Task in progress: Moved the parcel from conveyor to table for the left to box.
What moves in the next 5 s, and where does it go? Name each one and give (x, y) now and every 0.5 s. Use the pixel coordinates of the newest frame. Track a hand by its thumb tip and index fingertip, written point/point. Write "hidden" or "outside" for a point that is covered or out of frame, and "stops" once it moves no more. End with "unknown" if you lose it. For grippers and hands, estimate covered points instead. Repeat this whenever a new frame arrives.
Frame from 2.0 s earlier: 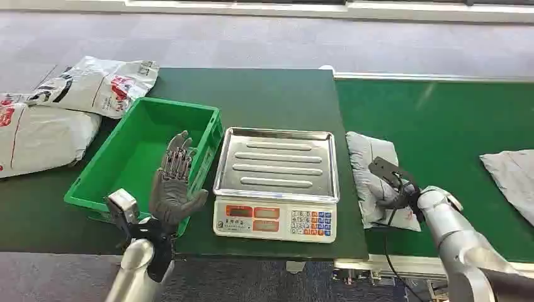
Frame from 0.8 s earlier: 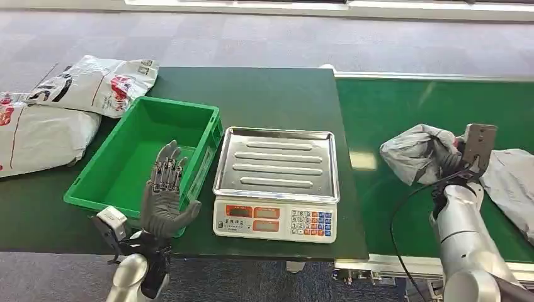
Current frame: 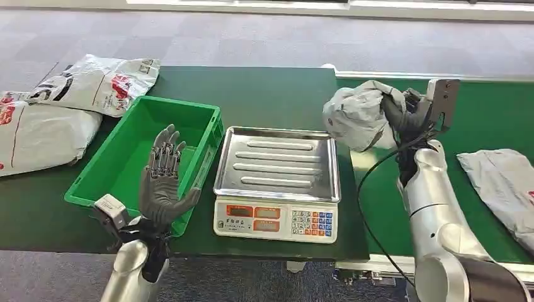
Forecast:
crumpled grey mailer parcel: (364, 116) (335, 123) (271, 151) (243, 163) (244, 163) (259, 157) (301, 167) (314, 178) (310, 183) (312, 184) (312, 188)
narrow grey mailer with red print: (505, 195) (497, 195) (494, 196) (488, 196) (482, 196) (477, 197) (471, 196) (466, 196) (460, 196) (454, 196) (447, 196)
left robot hand: (198, 189)/(177, 133) (196, 184)/(174, 124) (177, 177)/(149, 122) (170, 175)/(140, 122) (176, 168)/(143, 119) (193, 165)/(156, 115) (244, 154)/(253, 128) (274, 172)/(284, 133) (275, 167)/(283, 111) (290, 152)/(290, 127) (301, 188)/(307, 146)
right robot hand: (385, 101)/(400, 95) (337, 106)/(353, 96) (265, 132)/(281, 118) (236, 151)/(249, 135) (244, 149)/(255, 123) (267, 135)/(282, 99) (339, 152)/(371, 112) (393, 171)/(433, 142) (403, 179)/(445, 152) (403, 183)/(445, 154) (399, 179)/(440, 149)

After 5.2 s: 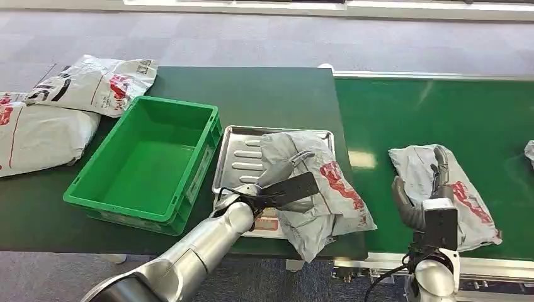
crumpled grey mailer parcel: (312, 189) (312, 189) (312, 190) (309, 193) (306, 194) stops
narrow grey mailer with red print: (444, 196) (438, 196) (430, 195) (421, 194) (413, 194) (405, 194) (398, 193) (392, 193) (387, 194) (382, 195) (380, 195)
wide grey mailer with red print: (531, 154) (529, 157) (528, 161) (527, 165) (526, 169) (524, 175) (522, 180) (519, 184) (516, 188) (510, 190) (506, 191)
left robot hand: (305, 203)/(314, 154) (305, 203)/(314, 154) (304, 198)/(311, 154) (299, 180)/(297, 162) (295, 178)/(293, 161) (253, 130)/(260, 113) (262, 128)/(265, 99) (287, 161)/(291, 124) (312, 199)/(319, 157) (309, 196)/(310, 165) (300, 187)/(300, 169)
right robot hand: (397, 178)/(438, 148) (396, 178)/(437, 148) (399, 179)/(440, 148) (398, 181)/(440, 150) (398, 180)/(440, 149) (404, 189)/(447, 160) (408, 197)/(451, 168) (408, 194)/(452, 165) (409, 189)/(451, 160) (405, 184)/(447, 154) (402, 181)/(444, 150)

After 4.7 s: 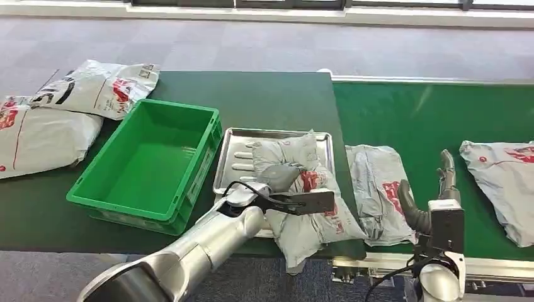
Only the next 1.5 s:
crumpled grey mailer parcel: (304, 197) (300, 193) (252, 148) (203, 103)
wide grey mailer with red print: (508, 191) (504, 191) (500, 190) (496, 189)
left robot hand: (306, 194)/(305, 169) (296, 183)/(297, 169) (241, 136)/(237, 121) (185, 88)/(176, 72)
right robot hand: (403, 181)/(446, 150) (401, 180)/(443, 150) (406, 192)/(448, 163) (410, 204)/(453, 176)

